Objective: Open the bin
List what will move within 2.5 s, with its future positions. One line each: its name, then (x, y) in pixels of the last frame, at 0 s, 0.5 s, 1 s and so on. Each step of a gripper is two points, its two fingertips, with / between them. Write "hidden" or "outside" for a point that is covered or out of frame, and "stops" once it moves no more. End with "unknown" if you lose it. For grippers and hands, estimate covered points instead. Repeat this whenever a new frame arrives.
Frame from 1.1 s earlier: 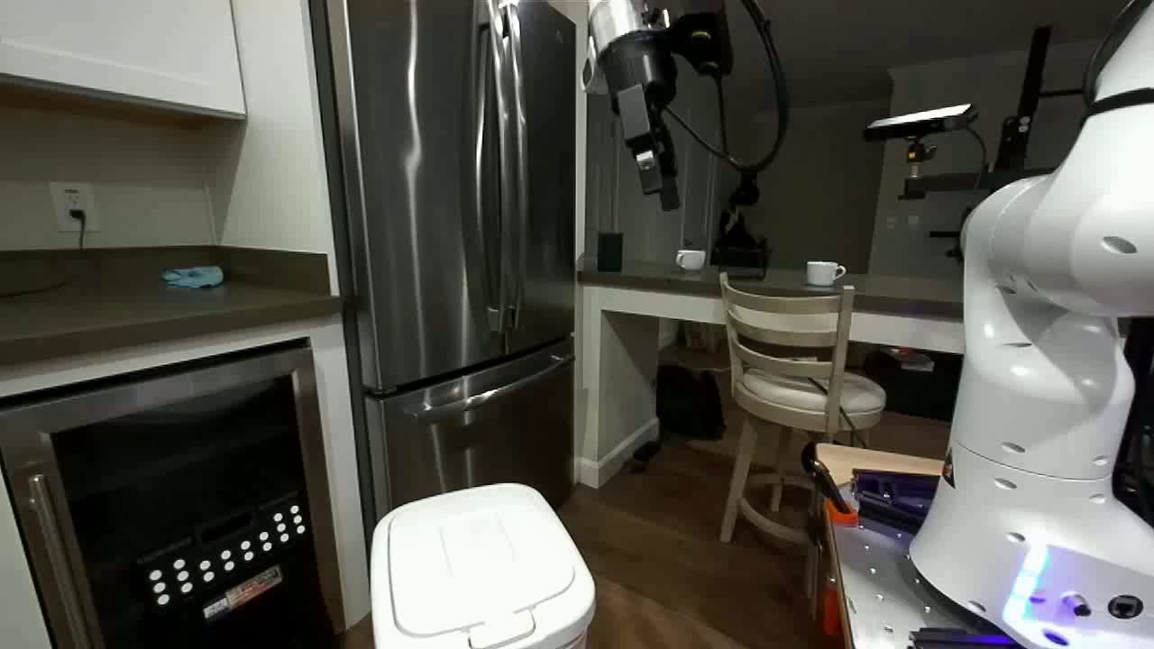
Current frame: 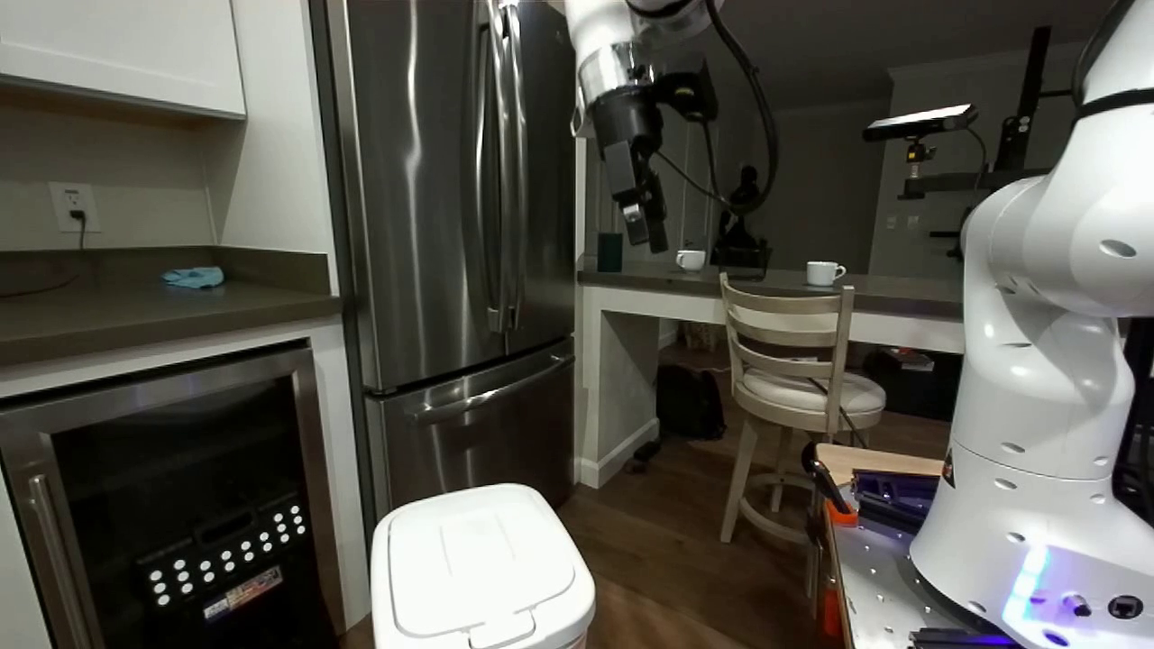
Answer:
black robot gripper: (638, 242)/(658, 251) (603, 368)/(619, 361) (574, 465)/(582, 458) (552, 554)/(557, 552) (528, 608)/(534, 606) (505, 636)/(510, 635)

